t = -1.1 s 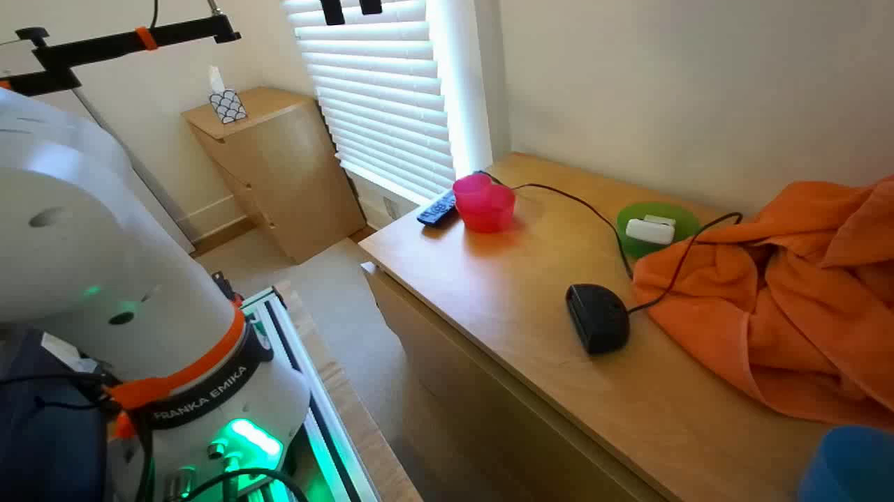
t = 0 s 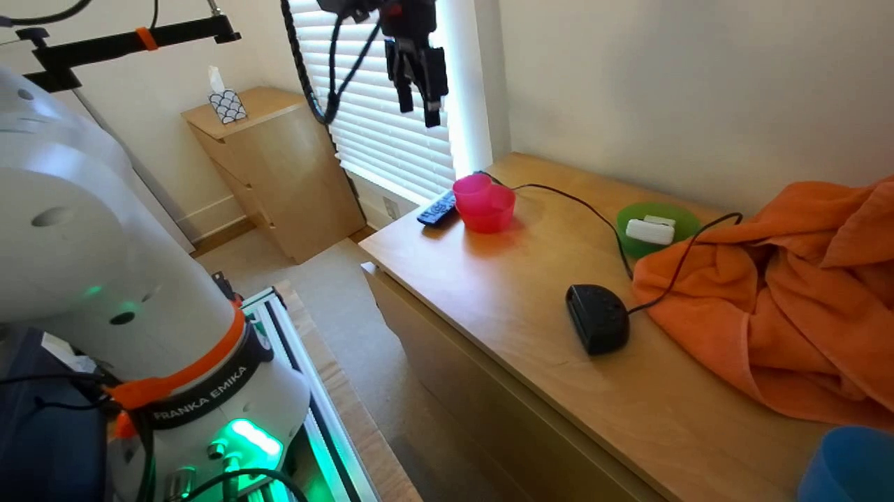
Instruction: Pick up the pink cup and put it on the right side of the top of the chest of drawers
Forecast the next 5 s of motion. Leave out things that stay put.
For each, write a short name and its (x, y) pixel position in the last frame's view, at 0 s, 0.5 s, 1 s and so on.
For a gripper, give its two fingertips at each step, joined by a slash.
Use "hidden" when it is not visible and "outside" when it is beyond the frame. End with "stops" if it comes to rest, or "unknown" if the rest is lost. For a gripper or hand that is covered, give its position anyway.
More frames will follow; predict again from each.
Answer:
pink cup: (476, 201) (476, 201) (476, 201) (476, 201) (475, 202) (476, 174) (492, 141) (537, 161) (602, 226) (629, 256) (652, 295)
gripper: (431, 127)/(406, 115) (468, 195)/(450, 178) (493, 202)/(475, 186) (486, 197)/(474, 185) (477, 206)/(472, 199) (476, 176)/(476, 175) (496, 136)/(495, 135) (528, 155)/(528, 154) (593, 225)/(593, 223) (620, 255)/(621, 254) (631, 295)/(633, 293)

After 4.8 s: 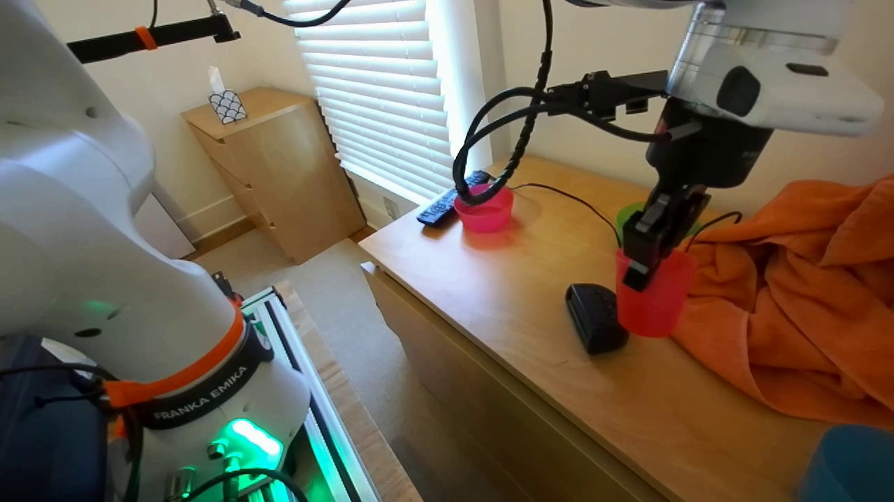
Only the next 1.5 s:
pink cup: (654, 291) (648, 301) (672, 329) (675, 340)
gripper: (634, 289)/(636, 287) (628, 296)/(630, 295) (653, 331)/(656, 329) (654, 335)/(664, 326)

